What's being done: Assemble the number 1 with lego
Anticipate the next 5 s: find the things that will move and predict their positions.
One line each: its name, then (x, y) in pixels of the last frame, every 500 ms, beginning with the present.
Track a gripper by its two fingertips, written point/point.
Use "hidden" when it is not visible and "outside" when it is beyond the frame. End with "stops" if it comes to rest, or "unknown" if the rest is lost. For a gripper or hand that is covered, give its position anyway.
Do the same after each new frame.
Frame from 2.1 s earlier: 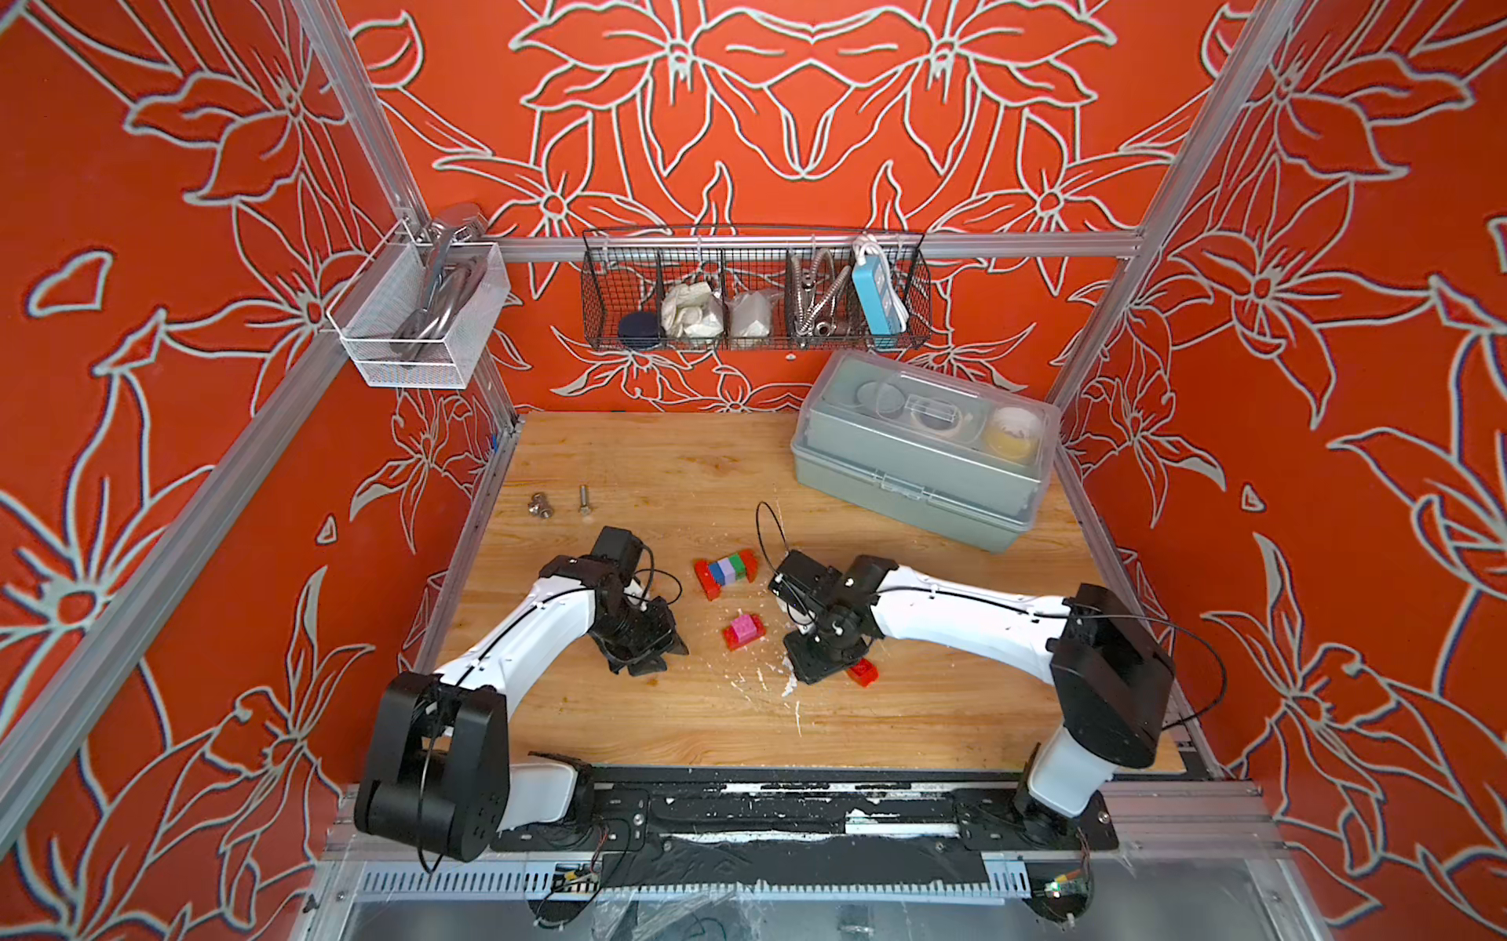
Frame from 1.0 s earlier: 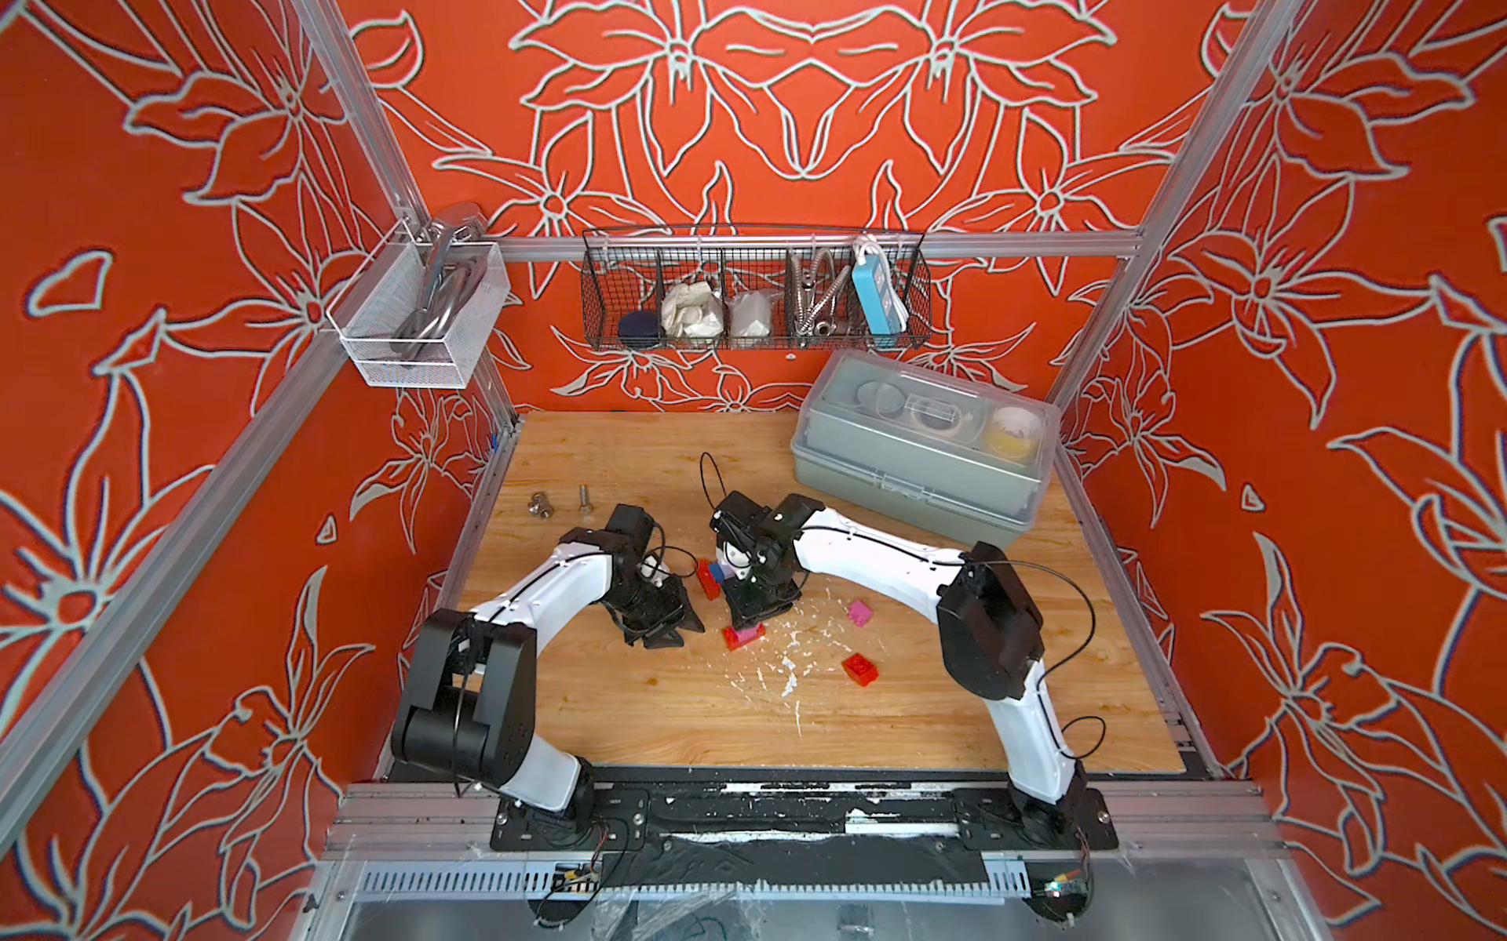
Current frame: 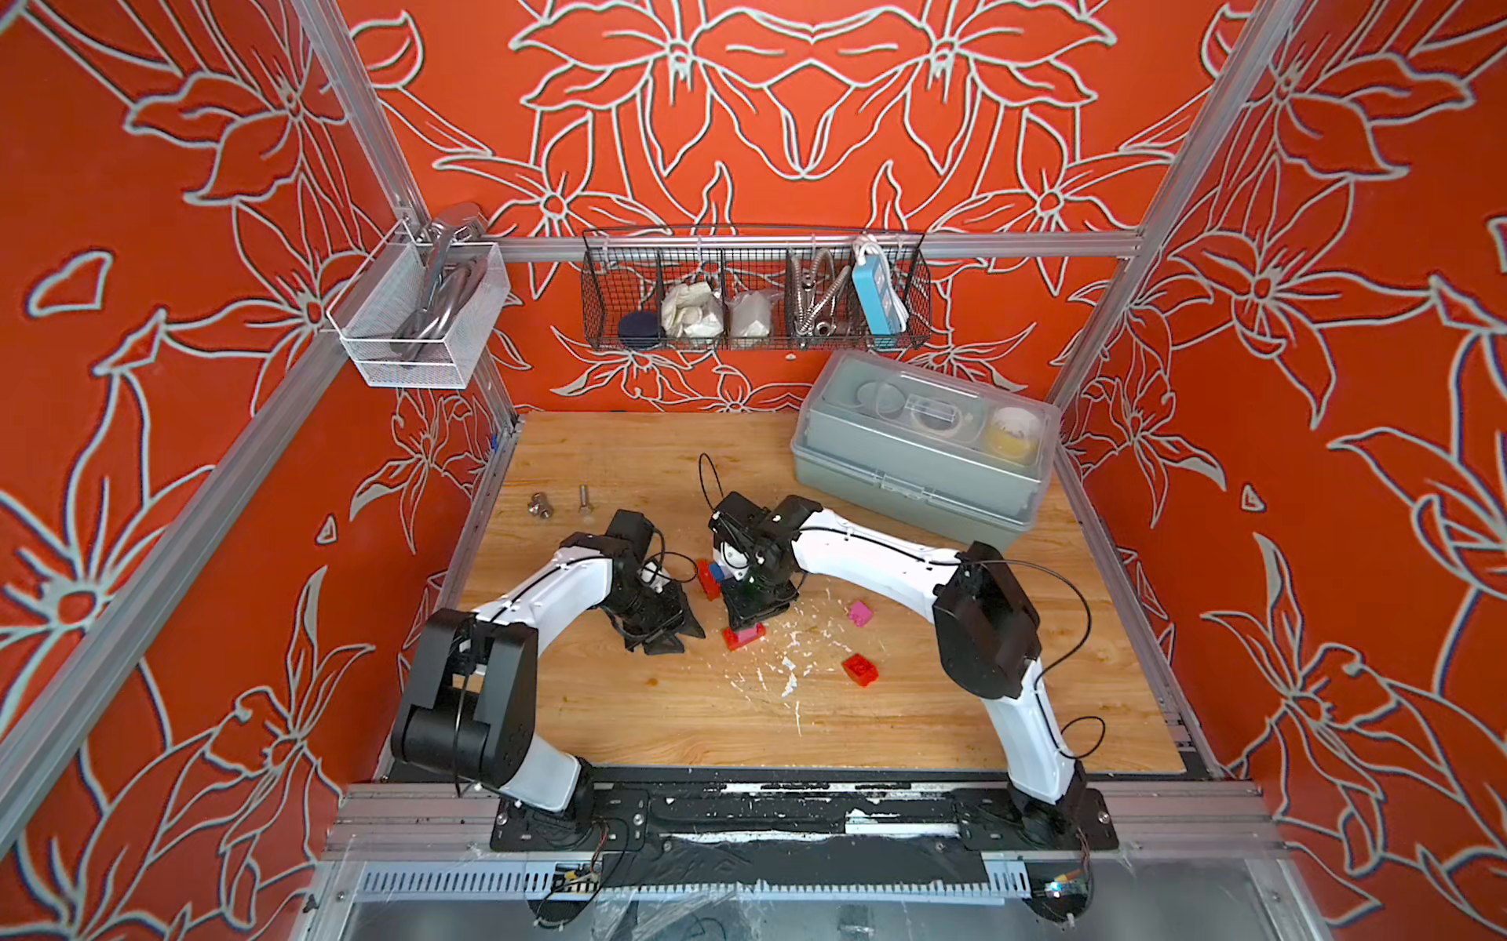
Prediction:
robot's right gripper: (735, 627)/(753, 620) (729, 623)/(746, 616) (736, 622)/(753, 615) (737, 626)/(755, 619) (734, 630)/(752, 621) (734, 631)/(751, 622) (733, 633)/(750, 622) (736, 636)/(768, 616) (824, 620)/(857, 601) (840, 622)/(865, 603) (844, 614)/(859, 602)

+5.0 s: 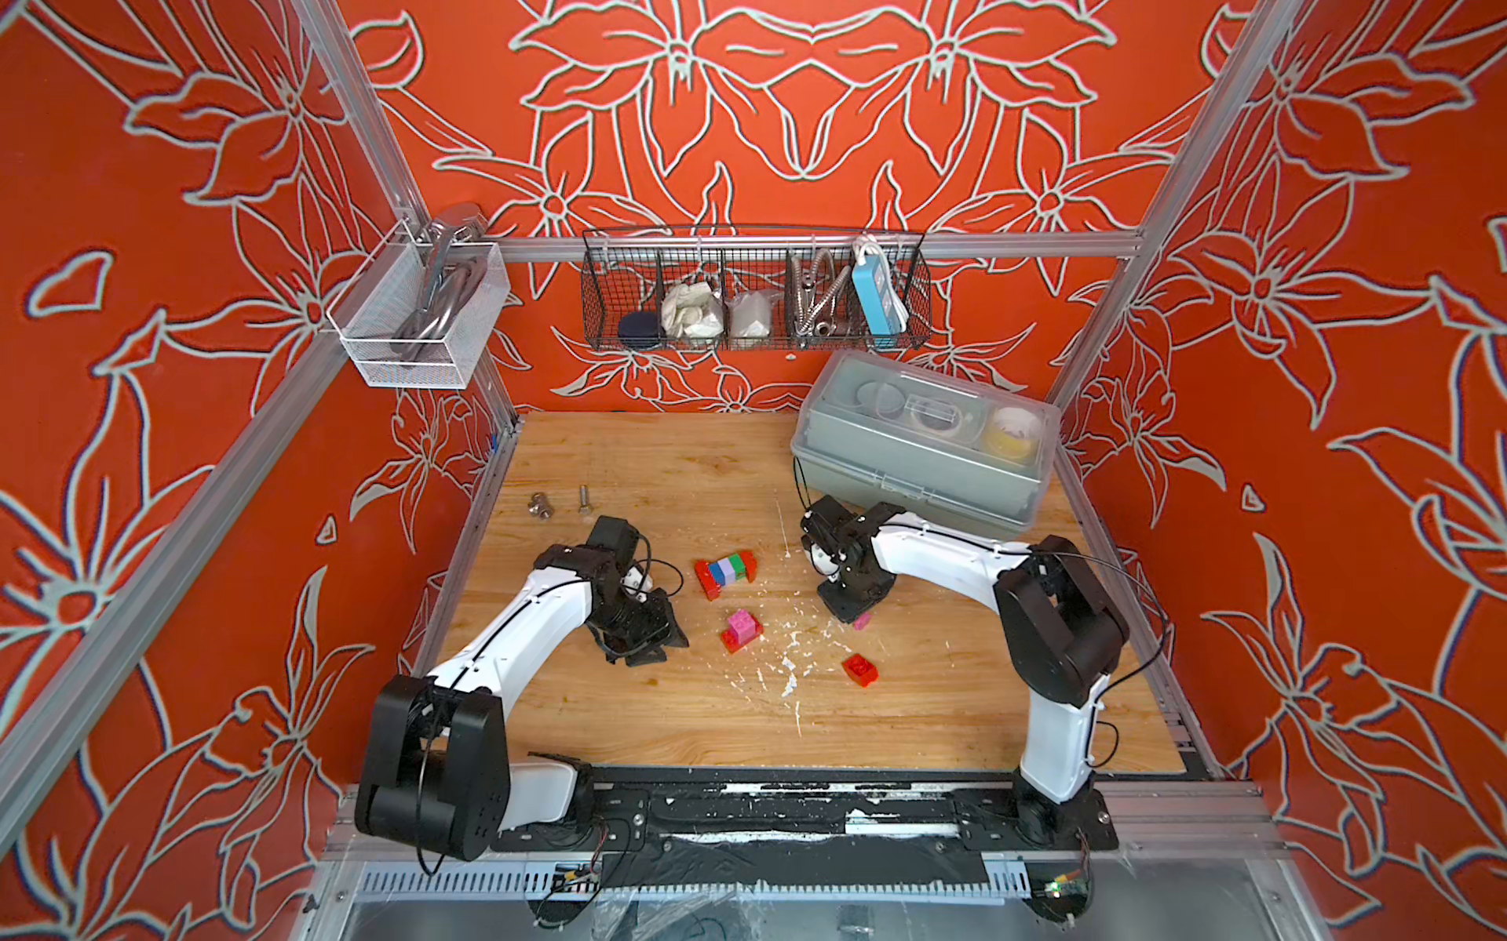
small pink lego brick: (857, 616) (828, 633) (818, 630) (811, 624) hidden hidden hidden hidden (739, 619) (739, 619) hidden
robot's right gripper: (844, 614)/(858, 603) (818, 627)/(828, 623) (793, 618)/(801, 618) (807, 603)/(831, 597) (810, 621)/(840, 609) (798, 626)/(825, 615) (803, 631)/(819, 623) (786, 612)/(802, 604) (747, 619)/(763, 611) (737, 615)/(753, 607) (734, 621)/(749, 612)

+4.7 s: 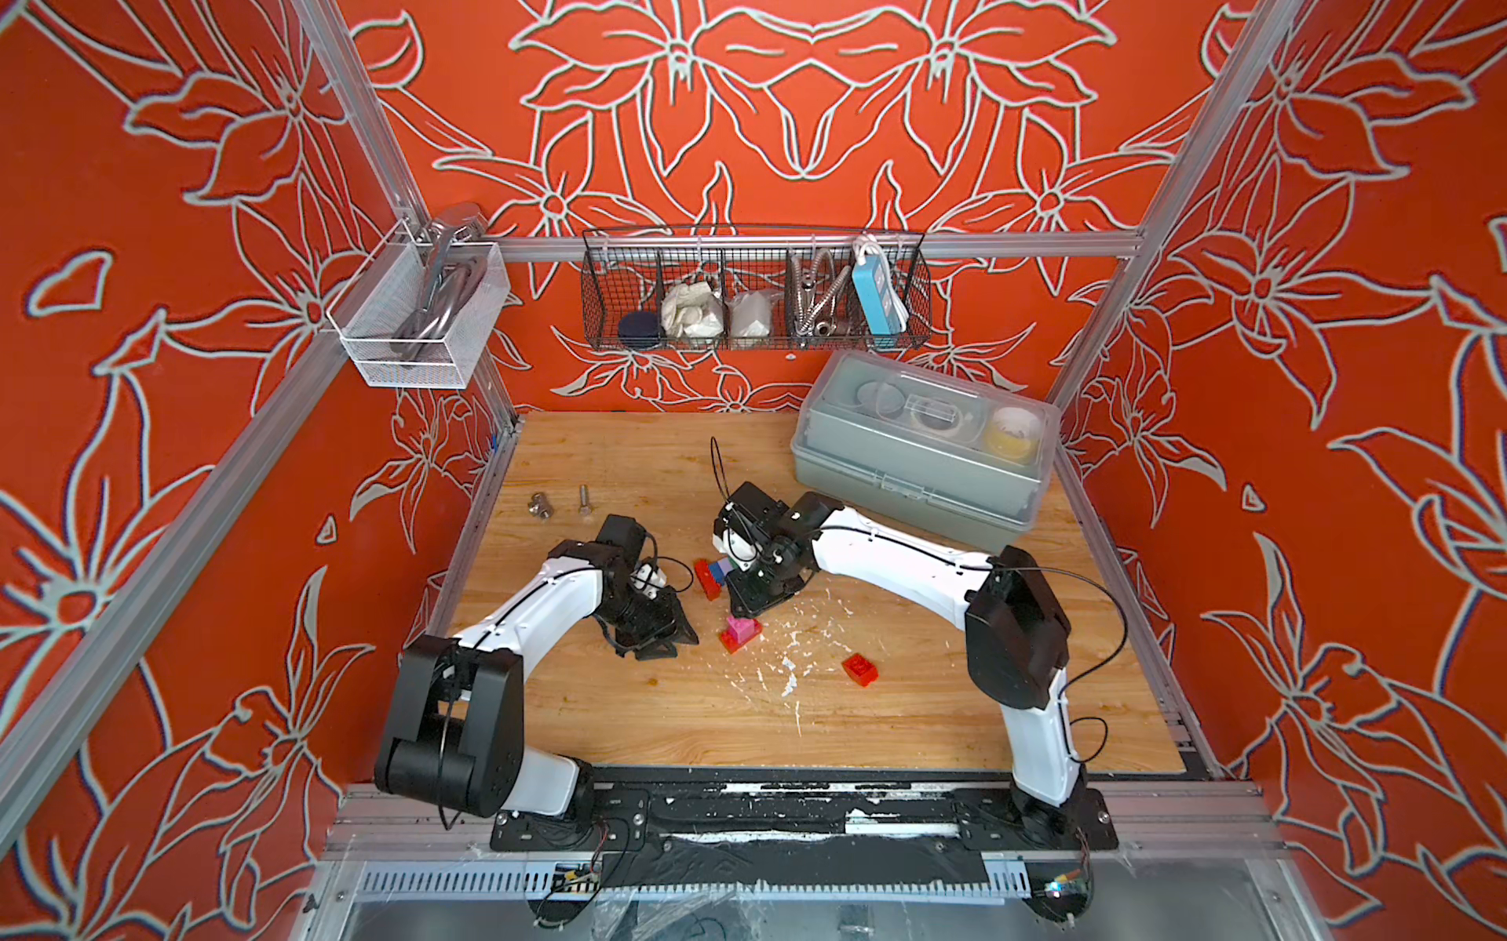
small red lego brick: (859, 670) (859, 670) (859, 670) (859, 670) (859, 670) (859, 670) (859, 670) (861, 672) (862, 673) (856, 670) (821, 614)
robot's left gripper: (678, 652)/(696, 642) (679, 651)/(697, 641) (680, 651)/(698, 640) (682, 648)/(700, 637) (684, 649)/(702, 638) (684, 648)/(702, 638) (684, 646)/(702, 636) (685, 644)/(702, 633) (684, 644)/(701, 633) (685, 632)/(706, 629) (729, 604)/(745, 636)
robot's right gripper: (735, 614)/(751, 606) (733, 624)/(749, 615) (732, 626)/(747, 615) (731, 626)/(748, 617) (730, 621)/(749, 615) (737, 626)/(774, 617) (822, 658)/(866, 642) (840, 683)/(882, 663) (842, 678)/(872, 660) (848, 679)/(863, 671) (819, 600)/(832, 602)

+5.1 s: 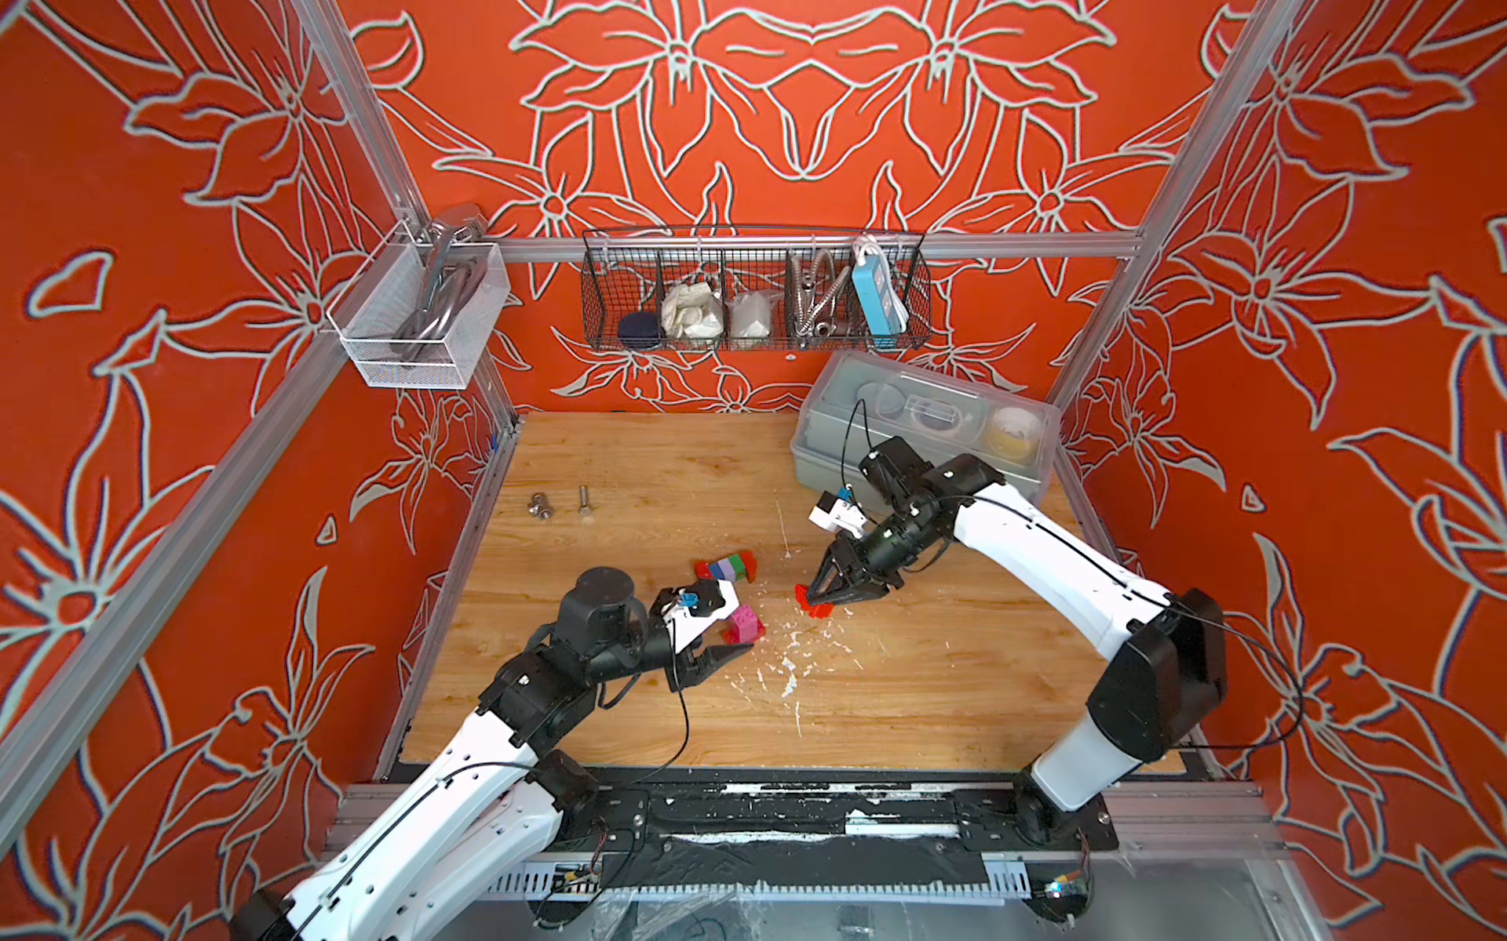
small red lego brick: (812, 600) (805, 608) (801, 611) (797, 610) (796, 611) (796, 598) (802, 577) (803, 562) (812, 554) stops
robot's left gripper: (738, 606)/(752, 645) (769, 588)/(773, 643) (780, 576)/(782, 627) (793, 588)/(789, 633) (796, 599)/(793, 626) (791, 605)/(790, 621) (812, 583)/(821, 589) (807, 565)/(817, 568) (815, 560)/(825, 562) stops
robot's right gripper: (810, 599)/(822, 602) (803, 605)/(812, 610) (801, 608)/(810, 613) (791, 602)/(800, 608) (787, 605)/(796, 612) (778, 542)/(797, 562) (849, 532)/(878, 550) (839, 541)/(865, 564) (817, 532)/(837, 551) (811, 534)/(825, 549) (812, 540)/(824, 551)

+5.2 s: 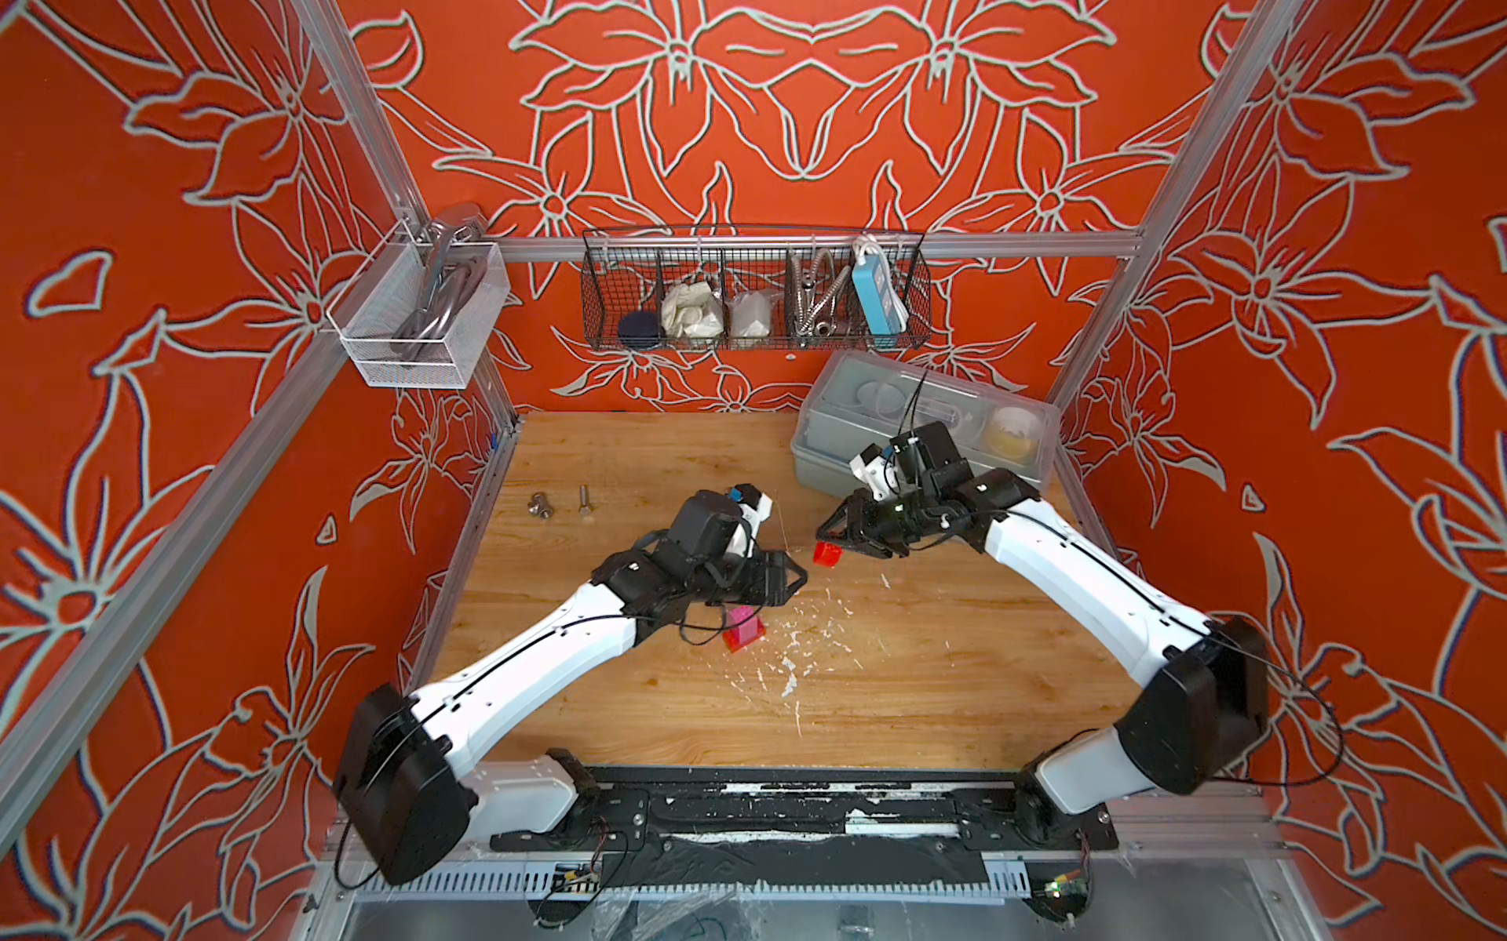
small red lego brick: (829, 550) (838, 558) (836, 562) (836, 563) (839, 564) (841, 565) (841, 565) (842, 563) (832, 565) (815, 573) (815, 577)
robot's left gripper: (776, 576)/(804, 577) (725, 630)/(728, 629) (713, 675)/(714, 674) (730, 656)/(730, 655) (742, 644)/(743, 644) (748, 650)/(749, 650) (757, 652)/(758, 651) (751, 647)/(752, 646) (733, 624)/(733, 624) (694, 606)/(695, 605) (688, 620)/(689, 619)
robot's right gripper: (819, 536)/(833, 542) (827, 551)/(841, 548) (824, 553)/(837, 550) (824, 552)/(838, 549) (825, 551)/(839, 549) (827, 555)/(841, 551) (828, 556)/(842, 553) (828, 554)/(841, 550) (821, 562)/(832, 552) (795, 569)/(801, 553) (806, 585)/(813, 571)

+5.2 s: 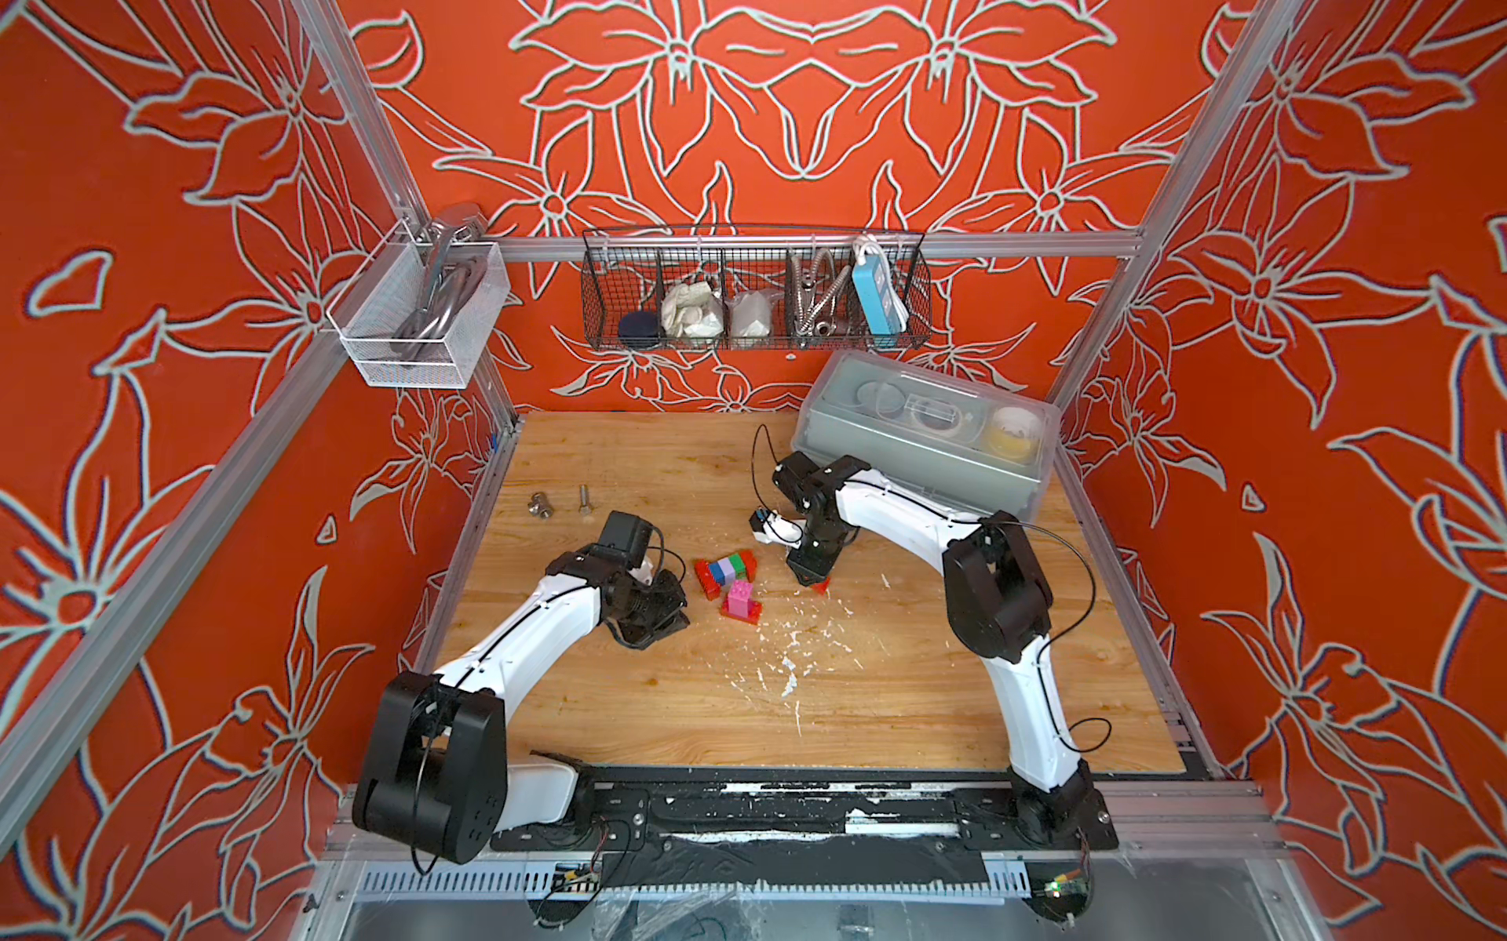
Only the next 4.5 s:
small red lego brick: (815, 579) (817, 580) (817, 581) (816, 580) (806, 566) (783, 556) (760, 565) (746, 572) stops
robot's left gripper: (686, 624)/(687, 623) (679, 628)/(681, 626) (676, 630)/(678, 628) (675, 630)/(677, 628) (676, 621)/(682, 617) (693, 570)/(716, 555) (710, 578)/(733, 558) (712, 585)/(733, 567) stops
robot's right gripper: (803, 583)/(811, 569) (800, 592)/(817, 569) (814, 589)/(832, 568) (812, 595)/(829, 577) (817, 584)/(828, 573) (786, 569)/(793, 553) (766, 584)/(771, 568) (750, 588)/(755, 572) stops

